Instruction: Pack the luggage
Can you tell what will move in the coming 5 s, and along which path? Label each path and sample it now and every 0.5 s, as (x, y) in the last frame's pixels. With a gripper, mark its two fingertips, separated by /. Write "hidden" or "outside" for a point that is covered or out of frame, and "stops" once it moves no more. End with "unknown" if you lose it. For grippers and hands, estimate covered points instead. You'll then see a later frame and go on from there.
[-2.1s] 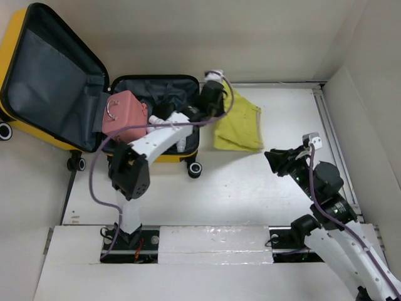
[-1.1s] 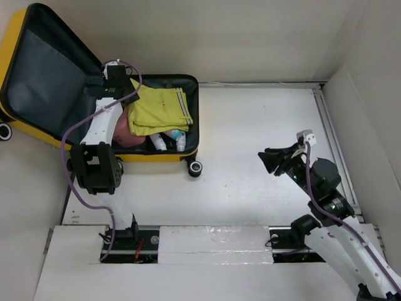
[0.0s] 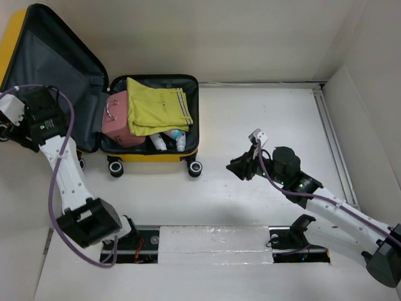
yellow Pikachu suitcase: (100, 95) (105, 95) (129, 96) (143, 99) (151, 108) (154, 112) (154, 112) (163, 113) (202, 123) (216, 132) (218, 135)
folded yellow shorts: (157, 108) (157, 108) (163, 107) (166, 106) hidden hidden hidden hidden hidden hidden hidden
robot's left gripper: (24, 144)/(33, 128) (55, 123)/(57, 121) (120, 122)/(134, 120) (172, 122)/(186, 133) (186, 126)/(185, 150) (146, 74)/(150, 72) (95, 96)/(96, 95) (111, 121)/(112, 120) (147, 137)/(148, 136) (156, 164)/(173, 154) (138, 94)/(148, 83)
robot's right gripper: (226, 166)/(229, 162) (222, 169)/(226, 166) (223, 159)/(227, 156) (221, 140)/(226, 138) (229, 129)/(235, 127) (224, 129)/(224, 129) (222, 117)/(222, 117) (210, 120)/(210, 120) (247, 120)/(247, 120) (255, 83)/(261, 82) (279, 117)/(279, 117)

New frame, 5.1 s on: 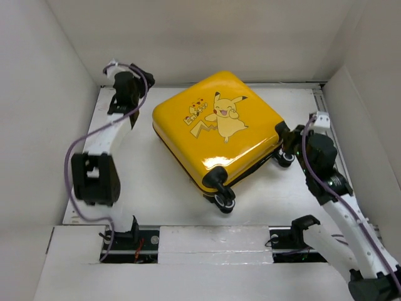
yellow Pikachu suitcase: (218, 135) (217, 135) (206, 127) (204, 126) (204, 125) (204, 125) (203, 126) (199, 127) (196, 127) stops
robot's left gripper: (141, 86)/(151, 76) (162, 113)/(170, 106) (145, 145)/(151, 137) (149, 162)/(159, 155) (141, 131)/(154, 121) (133, 75)/(145, 62) (150, 105)/(160, 95) (136, 126)/(143, 113) (122, 113)/(132, 96) (185, 134)/(191, 135) (173, 169)/(177, 168)
robot's right gripper: (284, 131)/(284, 131) (269, 149)/(269, 149) (251, 106)/(251, 106) (227, 84)/(237, 81) (240, 145)/(240, 145) (242, 158)/(242, 158) (242, 157)/(242, 157) (242, 147)/(242, 147) (243, 148)/(248, 147) (234, 167)/(238, 164) (230, 174)/(234, 170)

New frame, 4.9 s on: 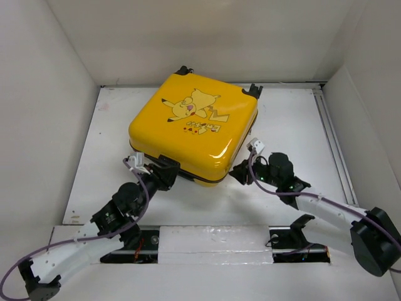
yellow Pikachu suitcase: (195, 127) (195, 127) (195, 127) (197, 125) (206, 120) (206, 120) (206, 120) (205, 120) stops
robot's left gripper: (176, 166)/(179, 166) (174, 182)/(179, 180) (180, 180)/(185, 179) (185, 177)/(191, 177) (200, 172)/(205, 172) (189, 164)/(203, 163) (130, 111)/(142, 97) (135, 113)/(143, 99) (136, 110)/(144, 97) (138, 107)/(148, 97) (137, 107)/(146, 95)
robot's right gripper: (228, 172)/(232, 168) (227, 176)/(232, 172) (224, 171)/(226, 169) (228, 175)/(228, 175) (221, 181)/(221, 181) (215, 180)/(215, 180) (214, 181)/(214, 181) (207, 179)/(207, 179) (185, 168)/(185, 168) (166, 174)/(172, 168) (238, 129)/(238, 129)

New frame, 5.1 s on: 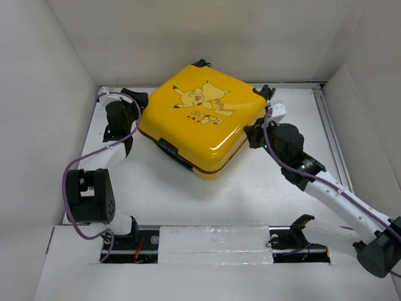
robot's left gripper: (137, 106)/(146, 94) (144, 103)/(152, 92) (134, 128)/(140, 115) (149, 153)/(159, 143) (141, 141)/(157, 127) (135, 107)/(144, 94) (137, 105)/(144, 89) (137, 115)/(143, 100) (145, 156)/(153, 147) (149, 158)/(157, 152) (153, 159)/(161, 154)
robot's right gripper: (243, 127)/(243, 127) (251, 135)/(251, 135) (244, 115)/(244, 115) (244, 99)/(248, 98) (249, 94)/(258, 93) (244, 147)/(244, 147) (236, 170)/(243, 166) (230, 166)/(236, 164) (230, 161)/(236, 159) (231, 158)/(237, 156) (234, 154)/(234, 154)

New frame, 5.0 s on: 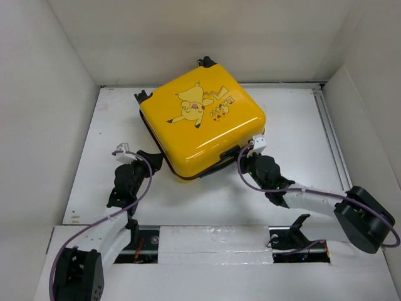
yellow Pikachu suitcase: (202, 120) (214, 120) (219, 120) (221, 120) (221, 120) (221, 121) (222, 121) (214, 124) (208, 125) (205, 124) (204, 124)
robot's left gripper: (154, 159)/(162, 154) (171, 158)/(179, 154) (172, 158)/(181, 153) (150, 132)/(162, 118) (156, 108)/(165, 92) (162, 105)/(165, 89) (165, 96)/(164, 86) (145, 123)/(144, 113) (131, 137)/(134, 130) (133, 121)/(133, 120) (129, 138)/(135, 122)
robot's right gripper: (234, 154)/(234, 154) (229, 169)/(229, 169) (190, 181)/(190, 181) (198, 182)/(198, 182) (198, 183)/(198, 183) (197, 184)/(197, 184) (202, 183)/(202, 183) (211, 172)/(211, 172) (239, 168)/(244, 165) (246, 166)/(254, 164) (250, 173)/(260, 172)

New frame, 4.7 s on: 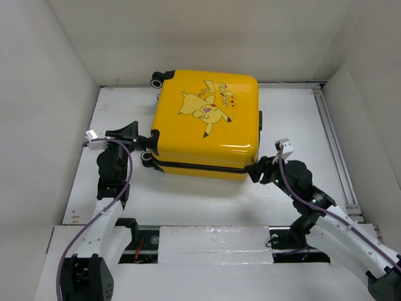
yellow Pikachu suitcase: (204, 124) (204, 124) (204, 124) (204, 124) (204, 125) (208, 124) (228, 119) (230, 118) stops
robot's left gripper: (133, 126)/(134, 122) (129, 139)/(136, 123) (135, 147)/(142, 130) (140, 140)/(142, 129) (138, 136)/(141, 126) (141, 140)/(144, 130) (177, 142)/(184, 135) (190, 145)/(198, 139) (145, 113)/(155, 96) (158, 109)/(162, 93) (167, 101)/(167, 86)
robot's right gripper: (246, 166)/(255, 164) (248, 175)/(257, 173) (247, 171)/(250, 170) (247, 172)/(247, 172) (240, 182)/(240, 182) (211, 177)/(211, 177) (212, 166)/(212, 166) (201, 169)/(201, 169) (213, 173)/(213, 173) stops

